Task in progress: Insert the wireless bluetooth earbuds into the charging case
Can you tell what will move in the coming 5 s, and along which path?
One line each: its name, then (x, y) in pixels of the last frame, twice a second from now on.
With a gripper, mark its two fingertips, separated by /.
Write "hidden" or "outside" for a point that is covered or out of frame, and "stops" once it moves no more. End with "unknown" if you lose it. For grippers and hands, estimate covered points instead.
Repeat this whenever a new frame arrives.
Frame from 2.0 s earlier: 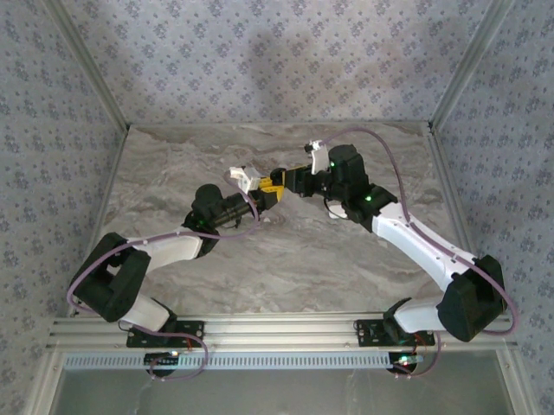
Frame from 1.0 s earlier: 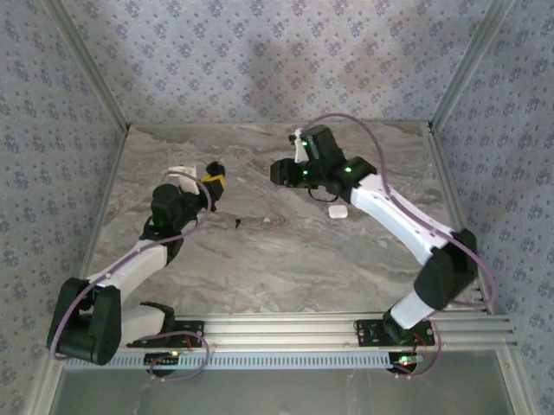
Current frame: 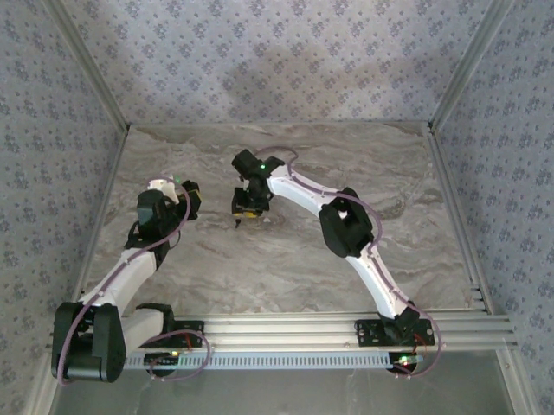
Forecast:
black round charging case: (190, 188) (190, 188) (190, 188) (191, 189) (193, 190) (216, 194) (258, 201) (282, 203) (287, 206) stops
black earbud: (237, 223) (237, 223) (237, 223) (250, 228) (280, 240) (296, 240) (303, 219) (307, 205) hidden hidden hidden
robot's left gripper: (192, 193)/(196, 193) (192, 195)/(196, 194) (192, 195)/(196, 194) (193, 195)/(196, 194) (195, 196)/(198, 195) (215, 198)/(218, 198) (260, 204)/(262, 206) (284, 210)/(285, 213) (288, 211)/(289, 214) stops
robot's right gripper: (238, 214)/(247, 215) (236, 220)/(245, 222) (236, 221)/(242, 222) (241, 224)/(247, 224) (278, 236)/(284, 235) (293, 240)/(298, 239) (305, 209)/(309, 208) (301, 194)/(306, 192) (290, 200)/(294, 198) (290, 199)/(294, 196) (289, 205)/(292, 201)

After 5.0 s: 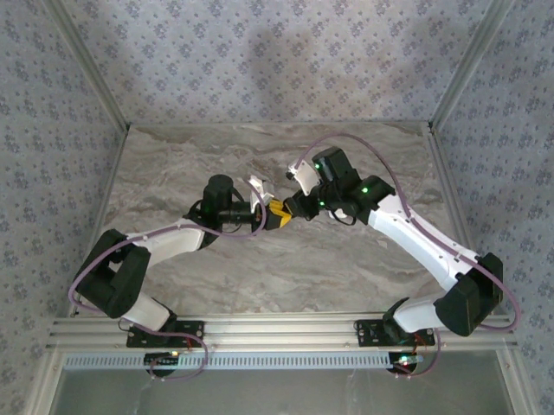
black round charging case: (291, 207) (290, 206) (293, 207) (295, 208) (295, 210) (295, 211) (301, 199) (316, 195) (318, 204) (316, 211) (316, 212)
robot's left gripper: (289, 212)/(290, 216) (289, 211)/(290, 215) (291, 213)/(291, 217) (293, 212)/(293, 216) (293, 212)/(293, 216) (293, 213)/(293, 217) (299, 203)/(300, 206) (316, 198)/(318, 198) (317, 210)/(321, 209) (317, 214)/(321, 212) (319, 215)/(323, 212)
robot's right gripper: (289, 204)/(292, 201) (286, 210)/(293, 201) (303, 193)/(313, 185) (292, 199)/(300, 196) (294, 202)/(299, 199) (312, 209)/(318, 200) (319, 203)/(328, 192) (353, 196)/(365, 197) (358, 204)/(370, 207) (358, 207)/(370, 211) (359, 209)/(370, 212)

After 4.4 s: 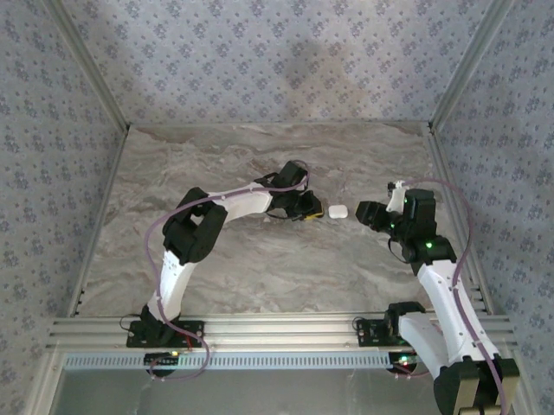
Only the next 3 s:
robot's left gripper: (317, 215)/(320, 213) (319, 215)/(322, 213) (313, 217)/(321, 213) (291, 212)/(308, 206) (166, 189)/(198, 181) (144, 212)/(175, 204) (149, 205)/(178, 199)
robot's right gripper: (358, 206)/(370, 210) (359, 209)/(370, 212) (359, 209)/(370, 213) (359, 209)/(372, 213) (362, 201)/(390, 204) (370, 192)/(399, 193) (365, 200)/(394, 201)

